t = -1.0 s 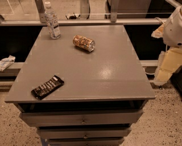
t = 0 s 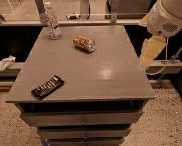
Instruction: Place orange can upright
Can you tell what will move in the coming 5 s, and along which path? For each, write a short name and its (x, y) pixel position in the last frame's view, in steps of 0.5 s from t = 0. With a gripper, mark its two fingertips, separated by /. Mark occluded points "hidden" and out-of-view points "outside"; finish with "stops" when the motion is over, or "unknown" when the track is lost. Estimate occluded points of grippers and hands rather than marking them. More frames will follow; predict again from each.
robot gripper: (142, 68)/(140, 23) (124, 61)/(125, 22) (106, 55)/(109, 20) (102, 53)/(108, 20) (91, 48)/(102, 21) (82, 45)/(94, 22) (75, 44)/(88, 23) (72, 45)/(85, 26) (72, 48)/(84, 30) (73, 50)/(84, 33) (76, 48)/(83, 37)

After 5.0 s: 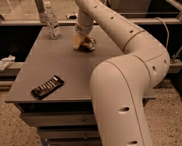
orange can: (85, 42) (85, 38) (89, 33) (95, 31) (103, 30) (105, 32) (105, 34) (105, 37) (105, 41) stops
robot gripper: (76, 48)/(83, 37) (77, 43)/(84, 32) (80, 37)/(87, 26) (86, 33)/(92, 22) (94, 31)/(99, 20) (97, 32)/(102, 21) (98, 34)/(102, 23) (98, 38)/(102, 26) (99, 42)/(102, 30) (100, 41)/(104, 31) (100, 42)/(105, 31)

